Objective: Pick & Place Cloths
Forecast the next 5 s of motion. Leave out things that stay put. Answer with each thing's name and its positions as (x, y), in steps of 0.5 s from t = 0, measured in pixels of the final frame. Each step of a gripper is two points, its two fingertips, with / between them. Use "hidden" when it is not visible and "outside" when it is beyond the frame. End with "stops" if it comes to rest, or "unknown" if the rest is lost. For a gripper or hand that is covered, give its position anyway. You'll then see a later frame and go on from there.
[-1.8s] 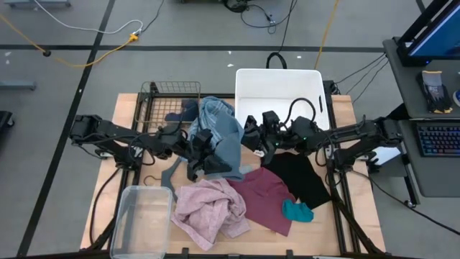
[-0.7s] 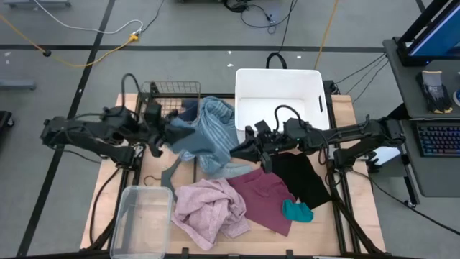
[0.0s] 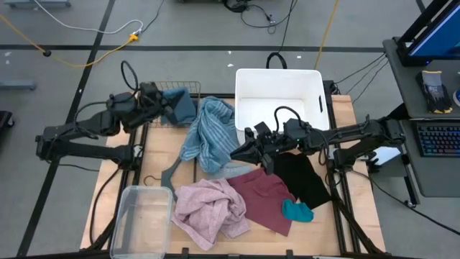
blue-grey sock: (179, 106) (167, 99) (163, 101) (165, 109) stops
robot's left gripper: (183, 90)/(183, 90) (167, 81)/(167, 81) (163, 81)/(163, 81) (164, 90)/(164, 90) (164, 95)/(168, 97) (164, 97)/(172, 100) (167, 100)/(172, 103) (165, 111)/(165, 111) (164, 112)/(164, 112) (164, 109)/(164, 109) (164, 107)/(164, 107)
robot's right gripper: (231, 157)/(230, 156) (231, 159)/(230, 157) (231, 159)/(230, 157) (231, 159)/(230, 157) (231, 159)/(230, 157) (236, 160)/(234, 158) (260, 190)/(258, 187) (271, 206)/(269, 204) (278, 210)/(276, 207) (301, 217)/(301, 214) (306, 218)/(307, 212)

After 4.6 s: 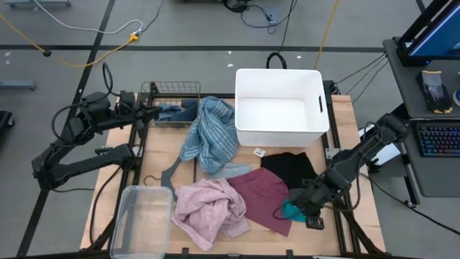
teal sock: (297, 212) (296, 212) (295, 211) (293, 211) (292, 210) (298, 214) (293, 211) (280, 193) (263, 171) (244, 153) (239, 146)
robot's left gripper: (164, 108)/(164, 108) (164, 107)/(164, 107) (164, 107)/(164, 107) (164, 107)/(164, 107) (164, 107)/(164, 107) (164, 106)/(164, 107) (164, 106)/(164, 107) (176, 116)/(176, 116) (200, 122)/(200, 123) (214, 128)/(213, 130) (220, 128)/(218, 132)
robot's right gripper: (305, 216)/(305, 213) (307, 220)/(307, 213) (305, 224)/(306, 216) (305, 216)/(306, 209) (305, 210)/(305, 206) (309, 213)/(309, 213) (304, 213)/(304, 213) (285, 200)/(285, 200) (273, 168)/(273, 168) (251, 153)/(251, 153) (241, 136)/(241, 136)

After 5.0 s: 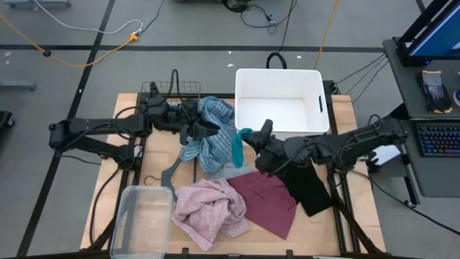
teal sock: (239, 146) (230, 145) (230, 147) (230, 145) (229, 144) (228, 144) (225, 144) (207, 132) (181, 108) (170, 98) (172, 97)
robot's left gripper: (220, 128)/(218, 132) (227, 130)/(224, 135) (228, 139)/(223, 146) (230, 142)/(226, 148) (236, 143)/(232, 149) (233, 150)/(233, 151) (234, 154)/(234, 154) (221, 138)/(221, 138) (186, 104)/(186, 104) (174, 94)/(174, 94) (177, 97)/(177, 97)
robot's right gripper: (241, 136)/(241, 136) (231, 135)/(231, 135) (229, 133)/(229, 133) (227, 133)/(227, 133) (227, 132)/(227, 132) (228, 132)/(228, 131) (237, 125)/(237, 123) (238, 124)/(239, 121) (240, 119)/(242, 116) (248, 138)/(250, 134) (261, 177)/(260, 174)

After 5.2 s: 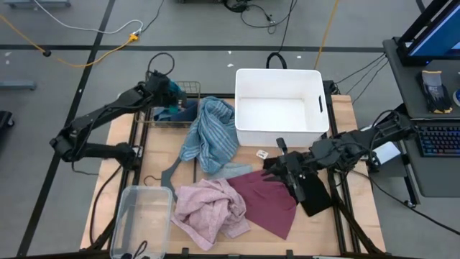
robot's left gripper: (178, 98)/(178, 98) (179, 100)/(180, 100) (179, 99)/(183, 98) (184, 96)/(191, 93) (186, 101)/(188, 101) (193, 126)/(193, 126) (196, 147)/(196, 148) stops
robot's right gripper: (263, 179)/(262, 176) (263, 179)/(262, 176) (263, 179)/(262, 176) (263, 179)/(262, 176) (263, 179)/(262, 176) (263, 179)/(262, 176) (265, 180)/(264, 177) (268, 190)/(267, 187) (281, 213)/(280, 210) (291, 227)/(289, 224) (300, 231)/(293, 223)

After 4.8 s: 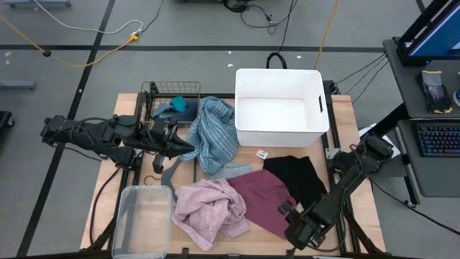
maroon garment: (266, 201) (266, 201) (266, 201) (265, 201) (265, 200) (262, 195) (264, 189) (278, 188) (288, 193) (284, 185) (270, 168)
robot's left gripper: (195, 148)/(195, 149) (195, 148)/(195, 149) (198, 148)/(198, 149) (201, 150)/(201, 151) (203, 151)/(202, 152) (203, 151)/(202, 152) (205, 151)/(205, 152) (223, 168)/(222, 169) (236, 186)/(236, 187) (240, 180)/(238, 188) (238, 181)/(237, 195)
robot's right gripper: (296, 229)/(291, 224) (300, 223)/(291, 215) (294, 223)/(285, 216) (289, 221)/(281, 214) (283, 217)/(281, 215) (273, 204)/(273, 203) (271, 180)/(271, 180) (277, 169)/(277, 169) (289, 176)/(289, 176) (290, 169)/(290, 169) (274, 150)/(274, 150)

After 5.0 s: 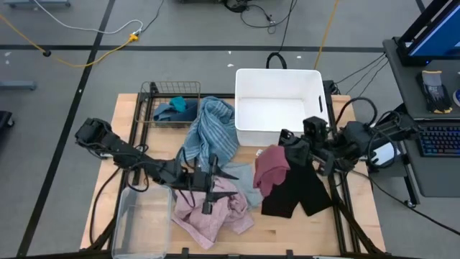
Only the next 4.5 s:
maroon garment: (270, 168) (264, 159) (251, 164) (247, 165) stops
robot's left gripper: (238, 181)/(237, 195) (235, 177)/(236, 190) (235, 177)/(236, 189) (234, 180)/(235, 193) (236, 173)/(238, 185) (247, 166)/(250, 177) (244, 159)/(248, 171) (244, 168)/(247, 181) (242, 174)/(245, 186) (239, 164)/(244, 175)
robot's right gripper: (274, 150)/(274, 150) (264, 140)/(264, 140) (252, 146)/(252, 146) (247, 146)/(247, 146) (244, 145)/(244, 145) (245, 152)/(245, 152) (246, 154)/(246, 154) (245, 153)/(245, 153) (244, 149)/(244, 149) (243, 150)/(243, 150)

